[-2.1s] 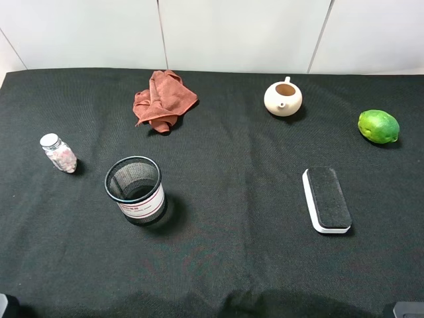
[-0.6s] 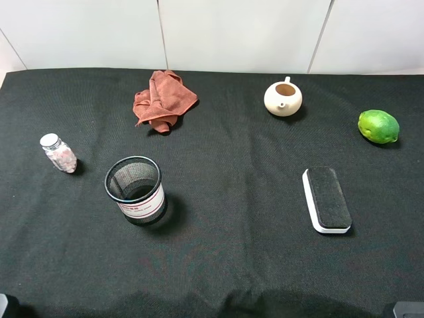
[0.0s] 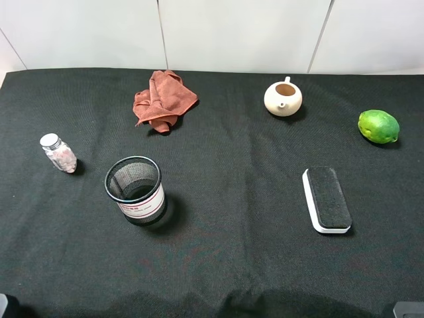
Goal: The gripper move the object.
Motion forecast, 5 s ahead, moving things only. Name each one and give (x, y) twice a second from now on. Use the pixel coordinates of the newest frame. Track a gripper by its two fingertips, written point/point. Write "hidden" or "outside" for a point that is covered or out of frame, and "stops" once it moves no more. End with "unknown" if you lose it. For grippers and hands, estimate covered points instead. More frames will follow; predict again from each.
black robot gripper: outside outside outside outside (0, 118)/(34, 126) (7, 132)/(56, 139) (21, 145)/(70, 152) (36, 158)/(80, 163) (44, 162)/(78, 165) (53, 166)/(76, 168) (52, 168)/(74, 170)

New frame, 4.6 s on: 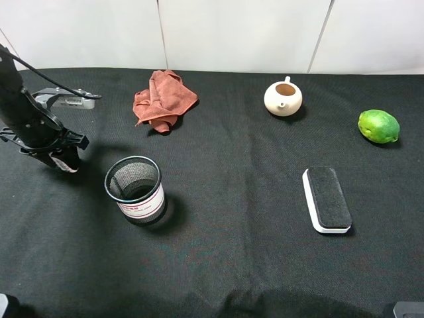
small glass bottle of pink and white pills: (60, 154) (58, 155) (56, 157) (47, 147) (32, 128) (23, 117) (61, 114) (94, 94) (114, 100) (134, 104) (186, 113)
black robot gripper: (54, 167)/(76, 168) (52, 168)/(74, 170) (50, 169)/(72, 171) (40, 159)/(64, 161) (23, 141)/(49, 143) (12, 129)/(41, 132) (50, 125)/(77, 131) (82, 103)/(109, 111) (100, 107)/(127, 117) (120, 110)/(147, 121) (172, 115)/(197, 129)

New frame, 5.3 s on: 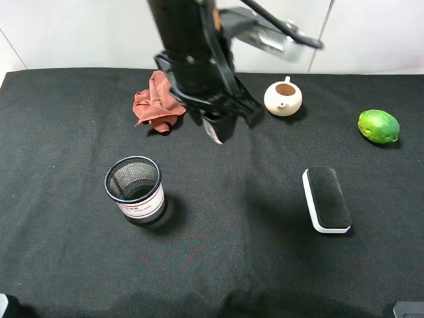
small glass bottle of pink and white pills: (214, 126) (250, 149) (272, 165) (280, 178) (282, 184) (284, 190) stops
black robot gripper: (199, 126)/(223, 142) (234, 147)/(256, 167) (256, 163)/(277, 184) (263, 176)/(284, 196) (266, 182)/(286, 202) (267, 186)/(290, 209) (261, 179)/(298, 214) (259, 176)/(301, 216) (261, 169)/(302, 211) (266, 153)/(307, 198) (277, 124)/(322, 171)

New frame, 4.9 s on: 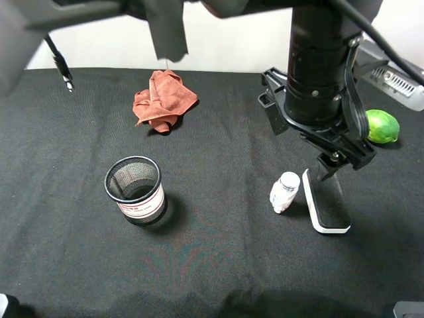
black robot gripper: (276, 134)/(320, 181) (279, 91)/(330, 140) (267, 45)/(321, 97) (228, 44)/(266, 77) (168, 49)/(200, 64) (56, 84)/(95, 92) (0, 136)/(2, 139) outside outside outside outside

